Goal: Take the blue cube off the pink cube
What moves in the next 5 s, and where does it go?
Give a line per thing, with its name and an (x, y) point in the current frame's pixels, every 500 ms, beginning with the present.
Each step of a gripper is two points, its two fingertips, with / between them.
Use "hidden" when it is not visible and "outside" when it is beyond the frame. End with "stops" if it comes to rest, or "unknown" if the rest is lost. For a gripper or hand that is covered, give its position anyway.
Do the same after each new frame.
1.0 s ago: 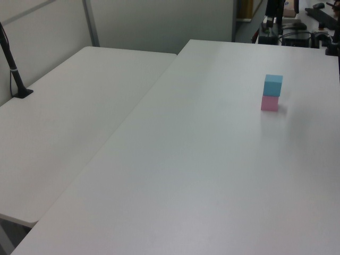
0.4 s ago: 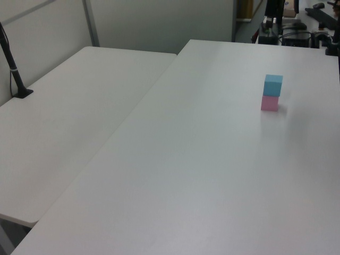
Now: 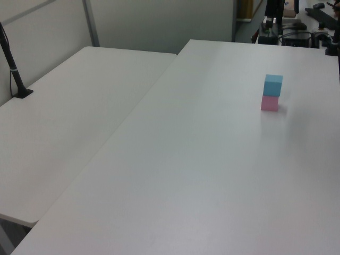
blue cube: (273, 86) (273, 86) (273, 86) (273, 86) (273, 86) (273, 85) (275, 84) (290, 72) (299, 69) (293, 80) (293, 80)
gripper: (276, 18)/(269, 28) (282, 25)/(279, 34) (283, 50)/(282, 60) (283, 66)/(281, 75) (284, 72)/(283, 82) (279, 79)/(278, 88) (280, 81)/(280, 86) (297, 68)/(298, 72) (304, 66)/(305, 70) (299, 77)/(300, 82) (300, 67)/(299, 76)

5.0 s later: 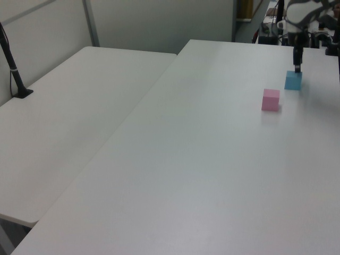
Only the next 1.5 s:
gripper: (300, 64)/(299, 73) (288, 34)/(279, 40) (279, 23)/(265, 26) (267, 12)/(260, 20)

